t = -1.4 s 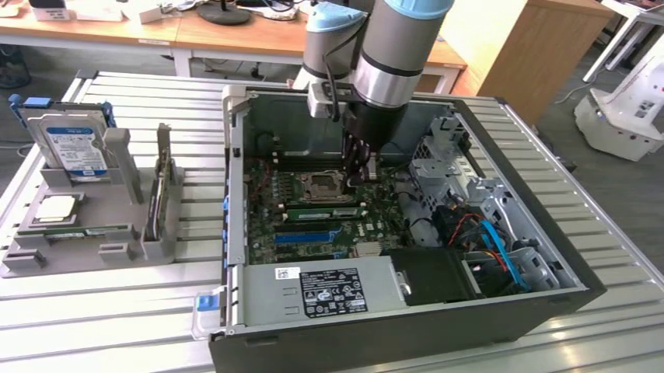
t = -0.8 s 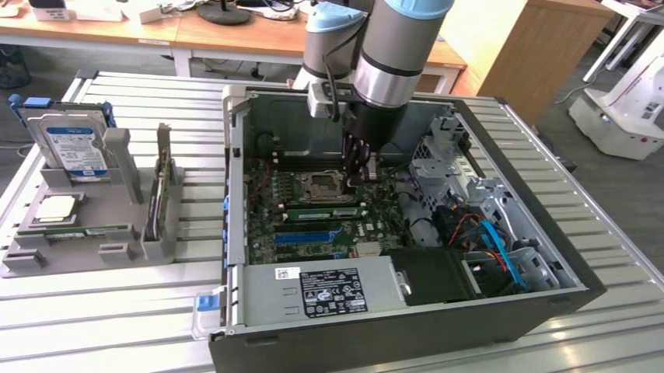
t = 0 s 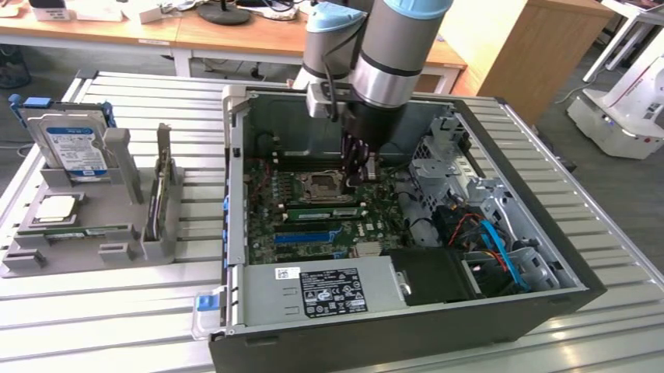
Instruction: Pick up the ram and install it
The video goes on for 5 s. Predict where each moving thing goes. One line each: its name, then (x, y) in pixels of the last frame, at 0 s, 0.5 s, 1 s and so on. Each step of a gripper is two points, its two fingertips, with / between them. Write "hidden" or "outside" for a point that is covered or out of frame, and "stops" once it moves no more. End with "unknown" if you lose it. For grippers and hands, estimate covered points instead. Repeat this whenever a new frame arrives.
black robot gripper: (350, 186)/(351, 183) (345, 189)/(347, 185) (341, 191)/(342, 188) (337, 193)/(338, 190) stops

